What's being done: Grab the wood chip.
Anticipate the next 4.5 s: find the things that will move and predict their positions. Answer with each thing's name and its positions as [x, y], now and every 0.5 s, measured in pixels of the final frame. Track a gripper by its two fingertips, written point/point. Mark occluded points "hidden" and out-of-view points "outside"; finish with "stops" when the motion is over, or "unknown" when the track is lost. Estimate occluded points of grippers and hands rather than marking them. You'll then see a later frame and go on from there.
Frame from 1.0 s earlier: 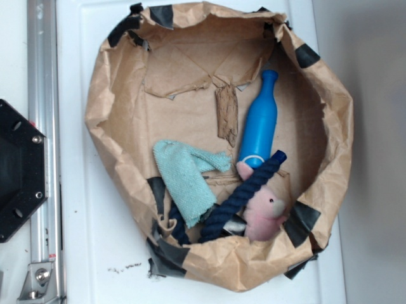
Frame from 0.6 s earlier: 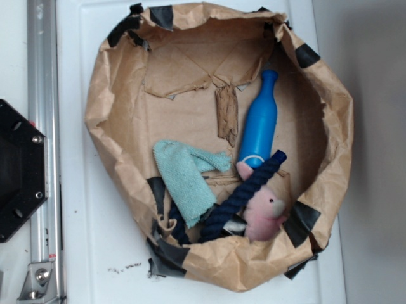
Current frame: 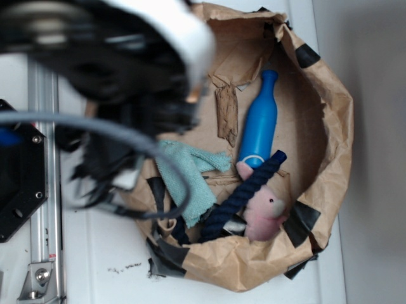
teal cloth: [188, 177] [188, 177] [190, 176] [192, 172] [198, 168] [195, 170] [192, 173] stops
black robot gripper: [174, 133]/[159, 85] [201, 137]/[186, 87] [196, 140]/[184, 92] [207, 139]/[196, 92] [217, 138]/[206, 92] [224, 139]/[212, 93] [231, 140]/[218, 94] [237, 141]/[223, 96] [236, 144]/[223, 101] [232, 144]/[221, 104]

